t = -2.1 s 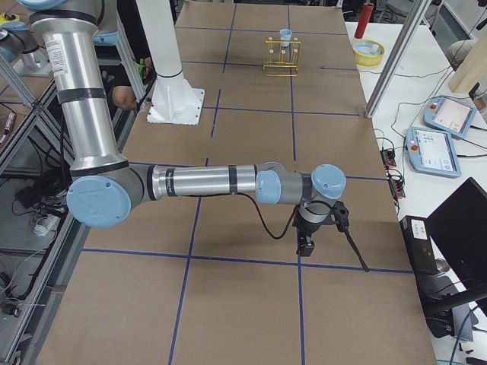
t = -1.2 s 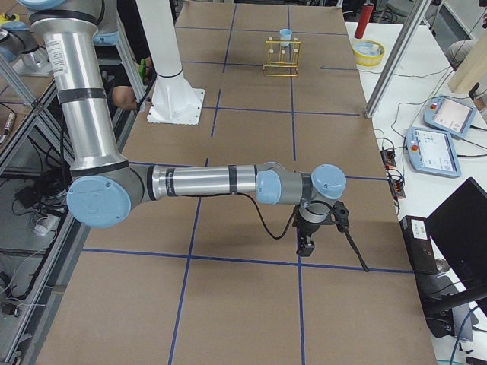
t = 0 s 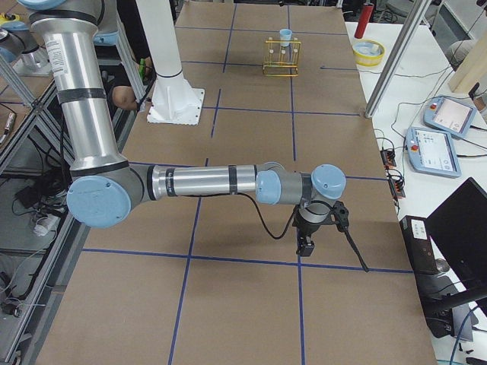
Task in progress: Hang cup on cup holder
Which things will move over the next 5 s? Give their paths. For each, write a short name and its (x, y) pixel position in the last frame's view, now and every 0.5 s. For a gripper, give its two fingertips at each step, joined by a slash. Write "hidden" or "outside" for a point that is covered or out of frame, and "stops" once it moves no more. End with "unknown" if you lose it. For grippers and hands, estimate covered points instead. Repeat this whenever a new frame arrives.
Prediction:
robot's left gripper: outside/(281, 8) (276, 15)/(278, 23) (271, 29)/(275, 35) (270, 33)/(275, 39) (274, 28)/(279, 33) (275, 29)/(280, 35) (276, 33)/(281, 40) (277, 35)/(282, 42) stops

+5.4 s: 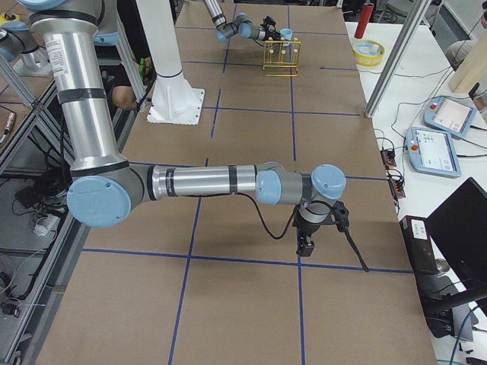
light blue cup: (286, 37) (286, 37) (286, 34) (287, 28) (288, 20) (288, 10) (288, 2) (283, 5) (277, 8) (272, 9) (268, 11)
robot's left gripper: (281, 38)/(287, 44) (283, 38)/(289, 44) (284, 38)/(289, 43) (289, 34)/(293, 38) (288, 23)/(292, 26) (291, 11)/(294, 8) (291, 8)/outside (285, 14)/(290, 3) (278, 16)/(283, 4) (273, 17)/(277, 7) (269, 17)/(272, 9)

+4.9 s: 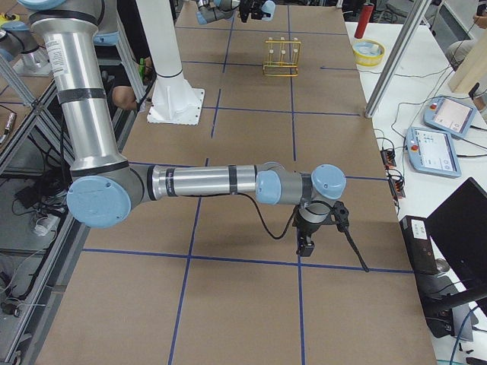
light blue cup: (269, 11) (268, 13) (268, 18) (268, 23) (269, 25) (269, 27) (272, 29) (273, 31) (273, 32) (273, 35) (272, 40)
robot's left gripper: (270, 18)/(273, 9) (269, 16)/(271, 10) (271, 23)/(272, 18) (271, 28)/(272, 23) (271, 32)/(272, 26) (272, 31)/(273, 26) (275, 33)/(275, 27) (276, 36)/(276, 30) (276, 37)/(277, 31) (276, 36)/(278, 28) (278, 32)/(279, 23)

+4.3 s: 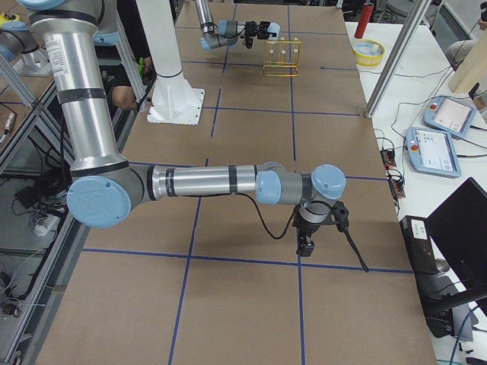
light blue cup: (273, 33) (272, 38) (271, 42) stops
robot's left gripper: (276, 37)/(277, 30) (277, 34)/(278, 26) (277, 27)/(280, 17) (273, 29)/(279, 14) (273, 27)/(279, 11) (275, 23)/(281, 9) (280, 13)/(286, 4) (283, 3)/(289, 1) outside outside outside

